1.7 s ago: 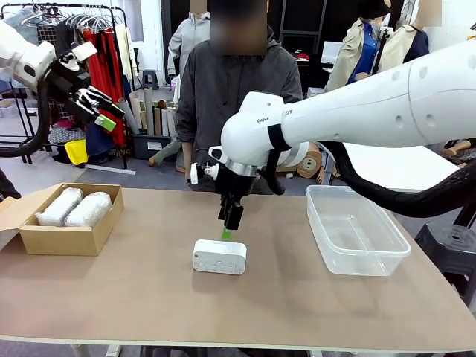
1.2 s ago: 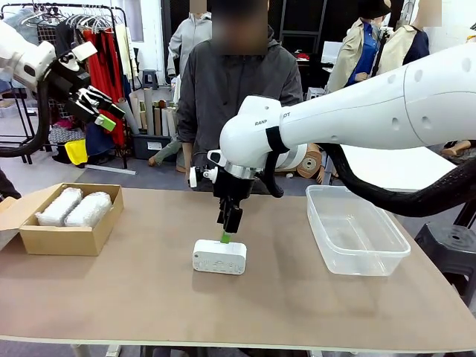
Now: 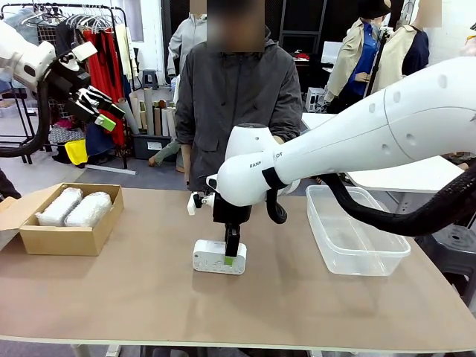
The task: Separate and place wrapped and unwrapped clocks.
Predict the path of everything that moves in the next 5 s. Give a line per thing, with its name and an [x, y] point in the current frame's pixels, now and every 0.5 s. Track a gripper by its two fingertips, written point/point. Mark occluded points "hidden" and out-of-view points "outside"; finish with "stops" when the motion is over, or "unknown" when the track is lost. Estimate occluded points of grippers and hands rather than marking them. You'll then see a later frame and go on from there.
white unwrapped clock: [219, 257] [219, 257] [219, 257] [219, 257] [214, 235] [208, 207] [202, 179] [203, 155] [204, 131] [205, 127] [205, 127]
robot's right gripper: [229, 243]/[228, 265] [227, 249]/[226, 270] [222, 248]/[219, 268] [221, 253]/[220, 270] [211, 254]/[210, 265] [204, 225]/[203, 237] [198, 177]/[197, 188] [197, 131]/[194, 142] [202, 122]/[198, 133] stops

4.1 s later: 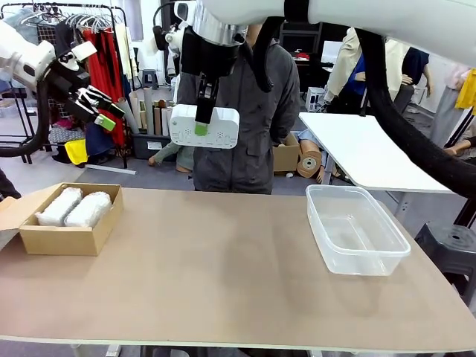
white unwrapped clock: [205, 126] [205, 127] [205, 127] [205, 127] [208, 129] [231, 120] [262, 108] [296, 112] [324, 121] stops
robot's right gripper: [202, 122]/[199, 134] [202, 122]/[199, 134] [202, 122]/[199, 134] [202, 122]/[199, 134] [204, 125]/[201, 136] [227, 117]/[221, 127] [265, 101]/[252, 106] [299, 106]/[282, 108] [329, 118]/[309, 117] [331, 121]/[312, 120] [331, 121]/[312, 120]

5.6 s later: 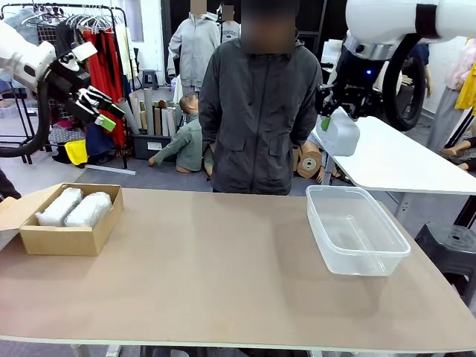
white unwrapped clock: [338, 132] [352, 144] [362, 153] [366, 169] [365, 177] [362, 181] [354, 188] [346, 200] [344, 210] [344, 217] [344, 225]
robot's right gripper: [342, 128]/[323, 127] [357, 143]/[338, 141] [367, 150]/[348, 148] [371, 165]/[354, 162] [370, 174]/[353, 172] [370, 174]/[353, 172] [358, 184]/[342, 183] [350, 196]/[336, 195] [348, 212]/[334, 210] [349, 223]/[335, 222] [350, 223]/[335, 222]

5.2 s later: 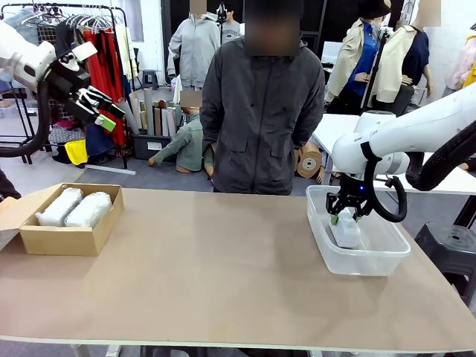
robot's right gripper: [353, 223]/[334, 221] [365, 213]/[337, 211] [369, 210]/[340, 209] [369, 211]/[340, 209] [367, 205]/[340, 205] [357, 169]/[337, 178] [329, 138]/[319, 151] [311, 126]/[307, 138] [310, 120]/[311, 131] [307, 110]/[310, 123] [308, 110]/[310, 123]

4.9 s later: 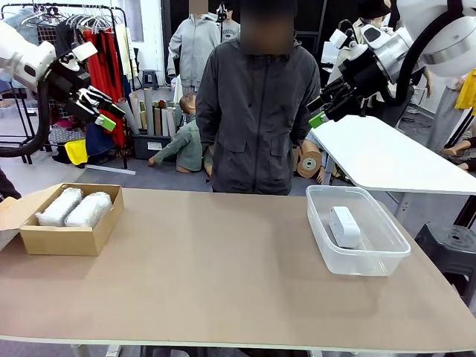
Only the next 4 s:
robot's right gripper: [308, 109]/[310, 123] [306, 110]/[309, 124] [294, 115]/[299, 129] [290, 115]/[296, 129] stops

